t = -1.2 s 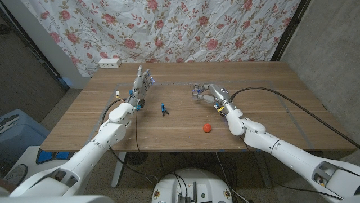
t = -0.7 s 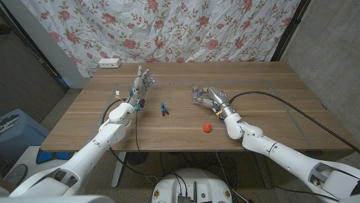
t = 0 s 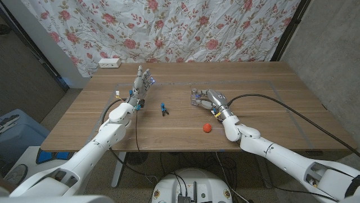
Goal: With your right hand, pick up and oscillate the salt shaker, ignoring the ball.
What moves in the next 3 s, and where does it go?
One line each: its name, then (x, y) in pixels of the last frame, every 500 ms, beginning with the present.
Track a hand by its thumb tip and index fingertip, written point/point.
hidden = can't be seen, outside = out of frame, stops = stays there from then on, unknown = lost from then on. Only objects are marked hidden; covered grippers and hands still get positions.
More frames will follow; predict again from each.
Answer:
right robot hand: (193, 101)/(195, 96) (193, 102)/(195, 96) (193, 103)/(195, 95) (193, 102)/(196, 94) (192, 101)/(197, 91) (194, 95)/(200, 86) (198, 88)/(203, 82)

